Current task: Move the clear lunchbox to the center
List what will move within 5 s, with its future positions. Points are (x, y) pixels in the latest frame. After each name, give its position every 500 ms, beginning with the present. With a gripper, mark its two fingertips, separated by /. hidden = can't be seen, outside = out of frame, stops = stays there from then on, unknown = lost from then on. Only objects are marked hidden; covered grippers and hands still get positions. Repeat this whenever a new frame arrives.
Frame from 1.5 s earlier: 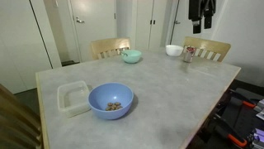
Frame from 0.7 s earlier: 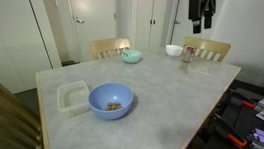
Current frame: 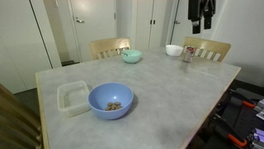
gripper: (206, 28)/(197, 33) (186, 37)/(177, 41) (164, 50)/(155, 53) (147, 51)/(137, 52) (141, 52)/(130, 53) (132, 53)/(117, 58) (113, 68)/(94, 74) (99, 77)/(79, 83) (94, 80)/(73, 86) (94, 83)/(77, 89) (91, 89)/(84, 92)

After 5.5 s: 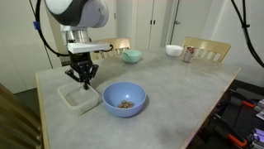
clear plastic lunchbox: (79, 98) (80, 88) (93, 76) (106, 67) (117, 68) (128, 67) (142, 65) (154, 64) (154, 64) (153, 63) (151, 62)
gripper: (89, 89)/(87, 89) (90, 81)/(88, 82) (97, 66)/(96, 66) (115, 62)/(114, 62) (126, 61)/(125, 61) (131, 63)/(130, 63) (147, 59)/(146, 59) (158, 60)/(157, 60) (162, 61)/(161, 62) (162, 62)/(161, 62) (160, 63)/(159, 63)

